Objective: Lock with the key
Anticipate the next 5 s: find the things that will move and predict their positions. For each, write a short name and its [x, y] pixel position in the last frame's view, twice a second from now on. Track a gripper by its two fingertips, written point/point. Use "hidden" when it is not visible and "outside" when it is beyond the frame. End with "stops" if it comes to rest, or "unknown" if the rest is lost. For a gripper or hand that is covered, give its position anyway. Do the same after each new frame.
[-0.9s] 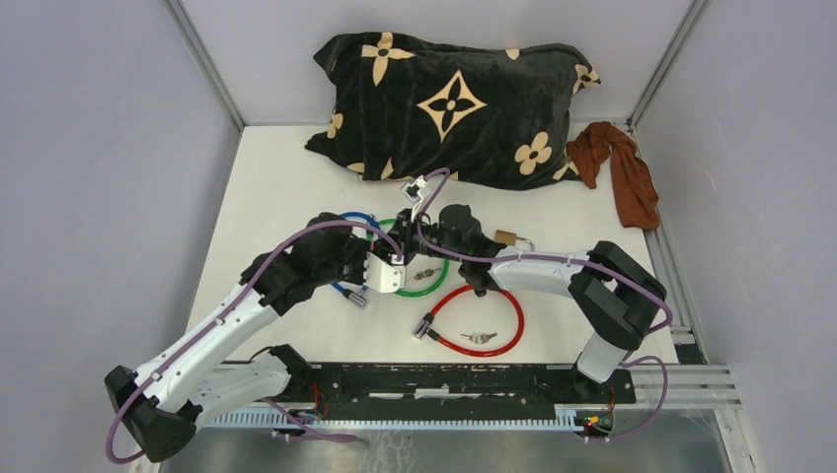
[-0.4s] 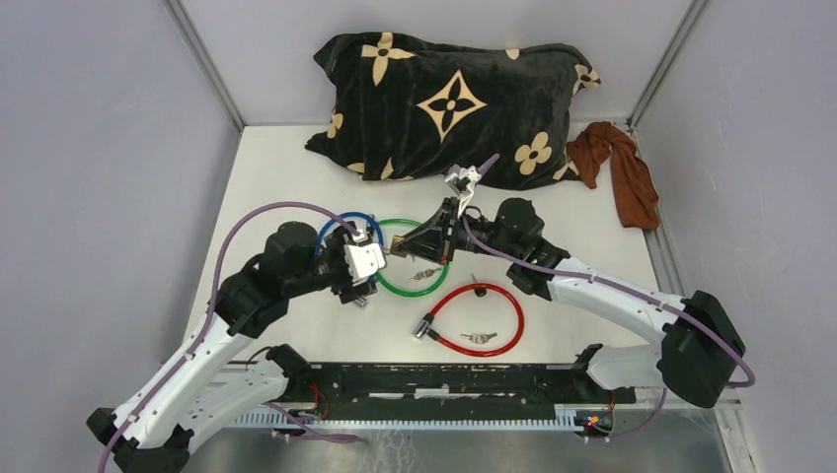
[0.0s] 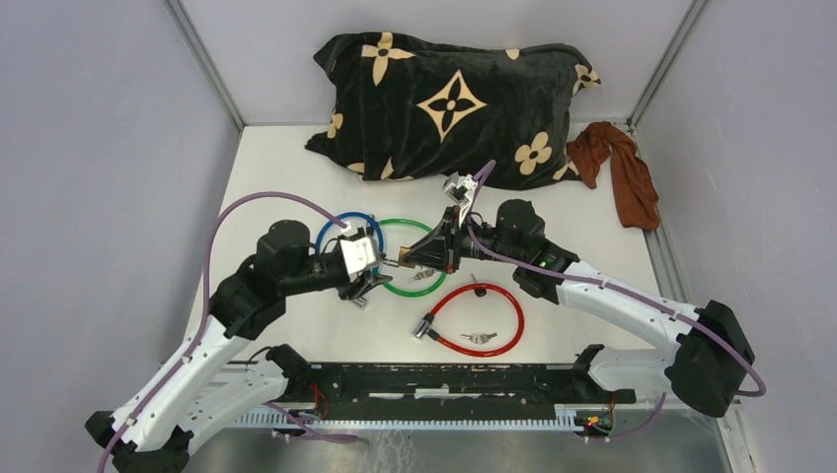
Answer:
small brass padlock: [402, 257] [400, 264] [400, 273] [404, 278] [407, 282] [412, 281] [417, 276] [418, 276] [421, 276] [420, 263] [418, 261]
robot's left gripper: [386, 257]/[392, 277] [391, 268]/[391, 269] [390, 275]/[390, 275] [393, 284]/[393, 284] [397, 287]/[397, 287] [395, 279]/[398, 294] [401, 268]/[404, 289] [403, 269]/[406, 283] [408, 278]/[408, 278] [413, 266]/[413, 266] [413, 263]/[414, 268]
robot's right gripper: [404, 255]/[404, 255] [403, 262]/[403, 262] [414, 266]/[426, 232] [408, 293]/[407, 272] [407, 290]/[406, 281] [414, 279]/[414, 277] [420, 277]/[420, 276] [421, 277]/[421, 276] [421, 277]/[421, 276] [417, 266]/[417, 264] [417, 264]/[417, 263]

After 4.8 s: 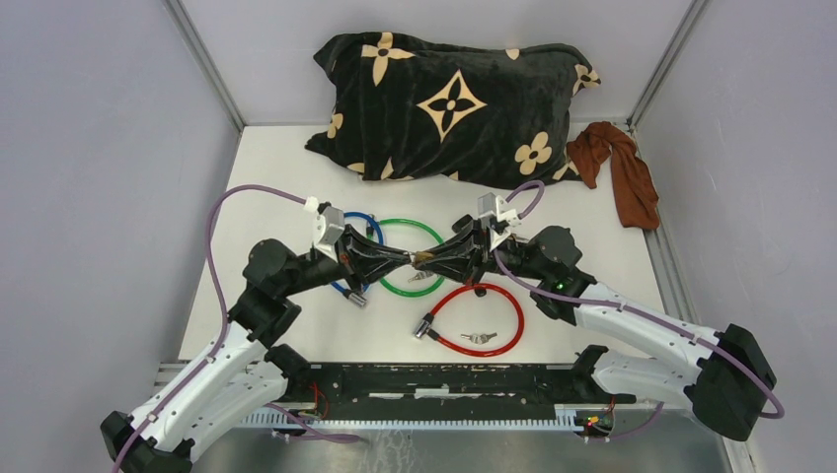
small brass padlock: [418, 257] [416, 269] [414, 277] [411, 276] [408, 274] hidden hidden hidden hidden [348, 346] [348, 346]
small silver keys: hidden hidden [433, 276] [444, 275] [457, 272] [457, 268] [456, 268] [449, 278] hidden [370, 338] [368, 343]
robot's left gripper: [413, 259]/[413, 259] [414, 279]/[414, 279] [409, 284]/[409, 284] [408, 285]/[408, 285] [395, 283]/[395, 283] [359, 328]/[359, 328] [346, 331]/[346, 331] [346, 339]/[341, 345] [369, 306]/[346, 341] [346, 235]/[369, 274] [306, 222]/[345, 239]
robot's right gripper: [416, 260]/[416, 259] [418, 272]/[418, 270] [435, 288]/[435, 261] [428, 277]/[428, 277] [471, 264]/[471, 264] [463, 265]/[463, 265] [459, 268]/[459, 268] [453, 274]/[453, 274] [415, 305]/[415, 305] [362, 330]/[363, 329] [390, 276]/[407, 248]

